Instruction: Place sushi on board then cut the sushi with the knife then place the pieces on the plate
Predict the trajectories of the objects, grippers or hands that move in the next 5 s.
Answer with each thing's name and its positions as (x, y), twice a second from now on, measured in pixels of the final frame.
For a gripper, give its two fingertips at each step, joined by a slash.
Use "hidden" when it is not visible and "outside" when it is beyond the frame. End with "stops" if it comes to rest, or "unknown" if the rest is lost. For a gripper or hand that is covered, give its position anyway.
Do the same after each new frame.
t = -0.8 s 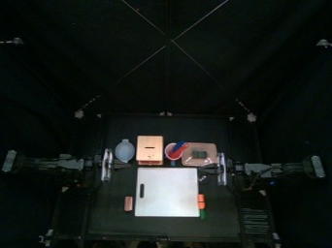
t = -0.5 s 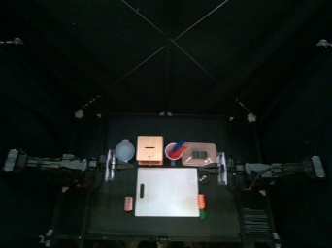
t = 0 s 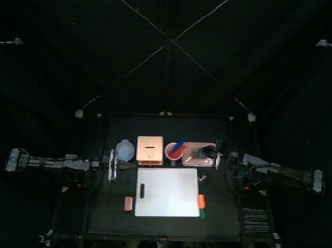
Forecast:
dark green sushi roll: (200, 154) (200, 154) (200, 154) (199, 153) (198, 151) (198, 150) (198, 149) (196, 152) (190, 161) (183, 170) (179, 177)
right gripper: (199, 151)/(199, 149) (198, 154)/(199, 148) (197, 157)/(199, 147) (195, 156)/(198, 147) (194, 155)/(197, 148) (194, 154)/(197, 147) (195, 153)/(197, 146) (193, 155)/(195, 149) (187, 164)/(190, 159) (181, 173)/(184, 168) (177, 180)/(181, 175)

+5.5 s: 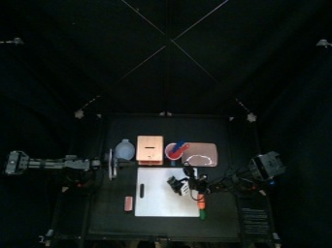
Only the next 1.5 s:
dark green sushi roll: (175, 184) (174, 187) (173, 189) (172, 192)
right gripper: (173, 187)/(177, 182) (172, 189)/(176, 184) (171, 192)/(174, 187) (170, 194)/(173, 189)

